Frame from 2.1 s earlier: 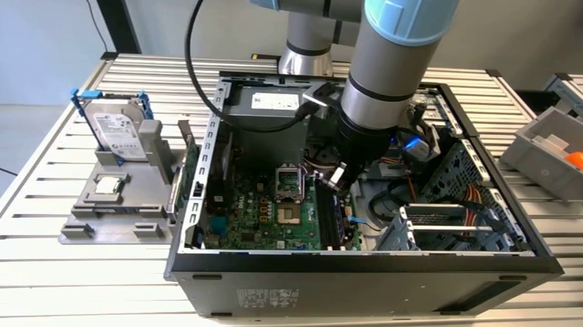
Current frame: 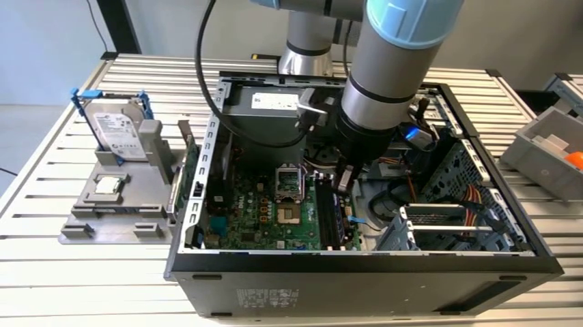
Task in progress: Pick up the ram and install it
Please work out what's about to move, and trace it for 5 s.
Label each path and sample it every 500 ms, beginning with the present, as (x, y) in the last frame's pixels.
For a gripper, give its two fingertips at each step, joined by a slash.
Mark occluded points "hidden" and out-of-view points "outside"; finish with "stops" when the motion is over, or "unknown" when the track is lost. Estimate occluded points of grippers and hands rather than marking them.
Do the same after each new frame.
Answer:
gripper: (339, 192)/(339, 192) (339, 192)/(339, 192) (338, 192)/(338, 192) (338, 193)/(338, 193) (337, 193)/(337, 193) (338, 193)/(338, 193) (339, 195)/(339, 195) (340, 199)/(340, 199) (341, 200)/(341, 200) (340, 203)/(340, 203) (339, 206)/(339, 206)

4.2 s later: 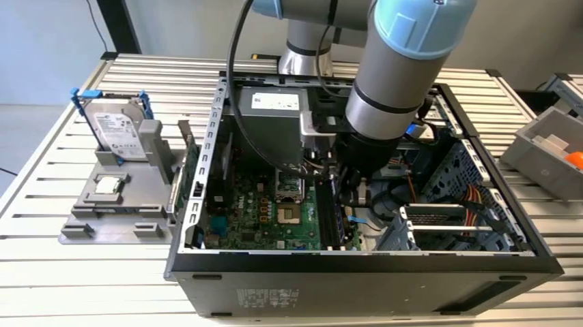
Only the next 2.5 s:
gripper: (340, 201)/(340, 201) (339, 204)/(339, 204) (338, 208)/(338, 208) (339, 204)/(339, 204) (342, 197)/(342, 197) (345, 188)/(345, 188)

